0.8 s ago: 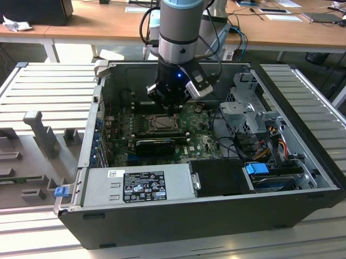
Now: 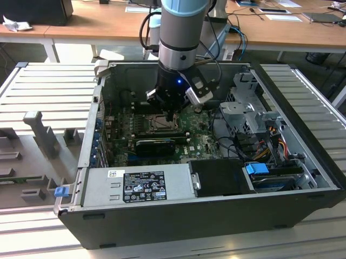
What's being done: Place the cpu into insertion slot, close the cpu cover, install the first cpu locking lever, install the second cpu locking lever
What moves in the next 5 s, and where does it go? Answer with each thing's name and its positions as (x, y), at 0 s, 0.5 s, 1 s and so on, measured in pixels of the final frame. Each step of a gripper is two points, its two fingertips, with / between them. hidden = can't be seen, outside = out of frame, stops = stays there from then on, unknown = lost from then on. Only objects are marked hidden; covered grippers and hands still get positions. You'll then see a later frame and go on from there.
gripper: (169, 120)/(169, 120) (169, 122)/(168, 122) (167, 124)/(167, 124) (161, 125)/(160, 125) (159, 127)/(158, 127) (158, 128)/(158, 128) (156, 128)/(156, 128) (155, 130)/(155, 130) (153, 131)/(153, 131) stops

